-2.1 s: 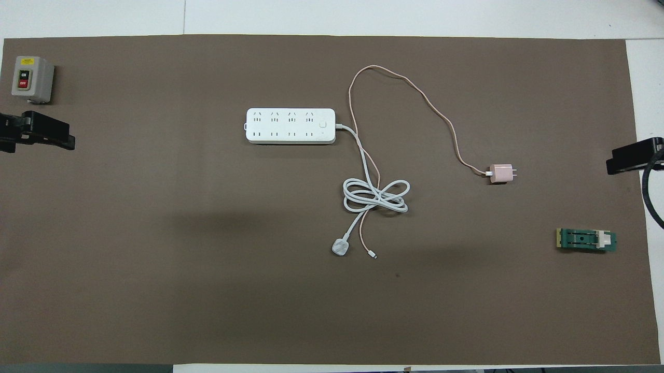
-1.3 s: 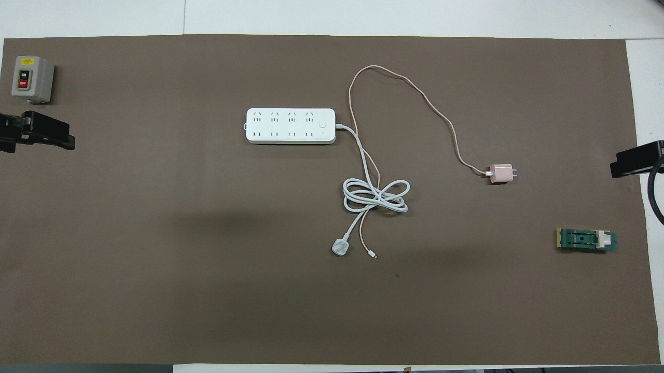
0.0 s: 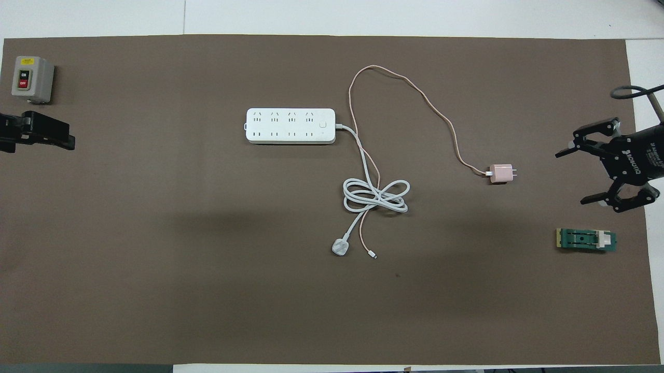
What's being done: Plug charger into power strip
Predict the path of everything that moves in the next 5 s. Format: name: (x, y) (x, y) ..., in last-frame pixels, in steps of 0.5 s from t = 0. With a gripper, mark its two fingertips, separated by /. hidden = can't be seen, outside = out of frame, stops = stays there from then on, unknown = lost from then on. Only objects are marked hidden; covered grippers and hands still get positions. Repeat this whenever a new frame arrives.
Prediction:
pink charger: (501, 173) (501, 173) (501, 173) (501, 173) (501, 173) (500, 174) (499, 175) (491, 166) (466, 153) (426, 141) (388, 132)
robot's left gripper: (67, 143)/(11, 146) (67, 143)/(11, 146) (66, 137)/(9, 140) (112, 109)/(75, 122) (187, 91)/(174, 114) (267, 100)/(262, 120) (270, 110)/(274, 126) (302, 111)/(306, 128) (318, 109)/(321, 127) (314, 107)/(317, 126) (306, 105)/(310, 123)
robot's right gripper: (583, 196)/(559, 153) (539, 186)/(530, 144) (511, 191)/(503, 154) (511, 191)/(502, 156) (511, 190)/(503, 154) (509, 191)/(501, 157) (503, 183)/(499, 165) (495, 175)/(490, 157) (468, 160)/(463, 140) (426, 149)/(420, 127) (379, 142)/(375, 119)

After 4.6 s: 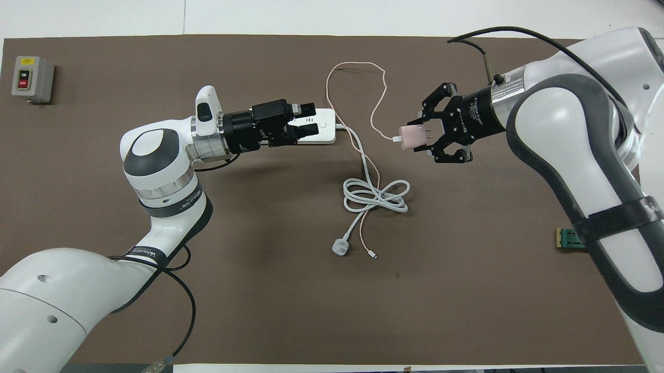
pink charger: (414, 137) (379, 131) (344, 115) (325, 117) (315, 119) (315, 119) (313, 119) (303, 115) (268, 108) (200, 117) (129, 139)
robot's left gripper: (313, 107)/(316, 126) (306, 105)/(310, 124) (306, 107)/(310, 125) (307, 108)/(310, 125) (309, 110)/(312, 126) (317, 114)/(318, 121) (317, 117)/(318, 122) (308, 113)/(309, 118) (275, 102)/(275, 108) (199, 109)/(196, 116) (130, 138)/(121, 144)
robot's right gripper: (416, 147)/(411, 124) (368, 140)/(365, 117) (340, 123)/(338, 100) (326, 125)/(324, 102) (319, 129)/(316, 106) (319, 130)/(317, 107) (321, 131)/(318, 100) (341, 122)/(339, 76) (397, 113)/(392, 62) (477, 121)/(450, 74) (558, 117)/(508, 98)

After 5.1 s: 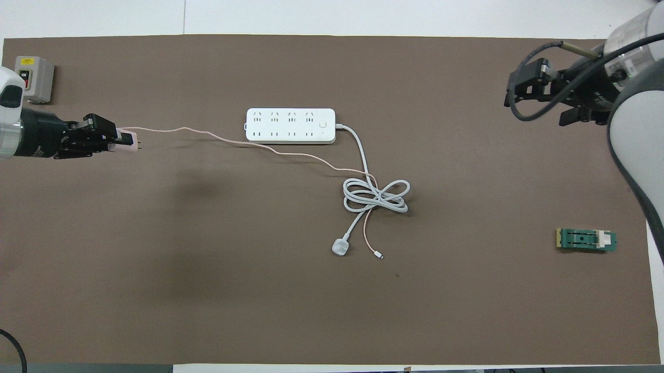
pink charger: (126, 141) (105, 135) (111, 124) (131, 109) (180, 95) (229, 101) (245, 106) (243, 111) (243, 119) (247, 125) (253, 129)
robot's left gripper: (126, 139)/(117, 145) (110, 129)/(99, 136) (112, 135)/(101, 145) (133, 101)/(128, 115) (181, 88)/(176, 102) (238, 100)/(235, 112) (246, 100)/(244, 113) (240, 107)/(241, 120) (242, 115)/(242, 127) (249, 118)/(249, 131) (253, 121)/(253, 133)
robot's right gripper: (578, 114)/(524, 101) outside/(607, 145) outside/(631, 181) stops

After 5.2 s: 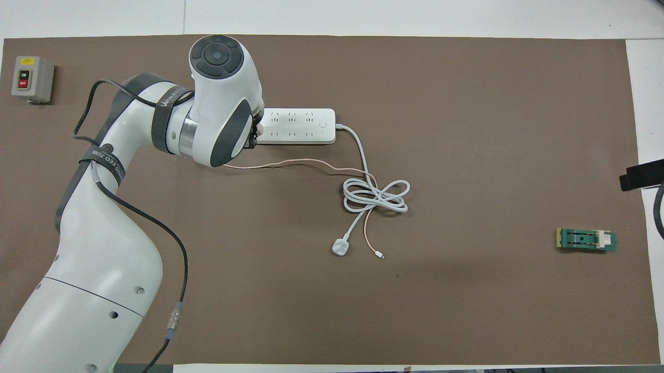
robot's left gripper: (253, 121)/(253, 133) (252, 121)/(252, 134) (253, 122)/(253, 134) (256, 123)/(255, 135) (255, 126)/(255, 138) (255, 126)/(255, 138) (256, 127)/(255, 139) (255, 124)/(254, 144) (232, 92)/(228, 133) (191, 86)/(170, 128) (117, 98)/(72, 128)
robot's right gripper: outside/(631, 181) outside/(632, 181) outside/(635, 181) outside/(636, 181) outside/(636, 181) outside/(636, 181) outside/(637, 181) outside/(638, 182) outside/(640, 182) outside/(644, 182) outside/(648, 182)

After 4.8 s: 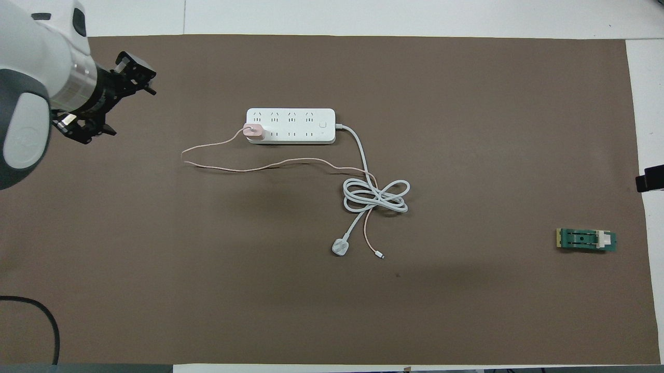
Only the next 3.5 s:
robot's left gripper: (151, 90)/(116, 128) (82, 114)/(27, 134) (39, 141)/outside (57, 161)/outside (58, 153)/outside (65, 153)/(5, 162) (79, 159)/(20, 165) (89, 168)/(31, 174)

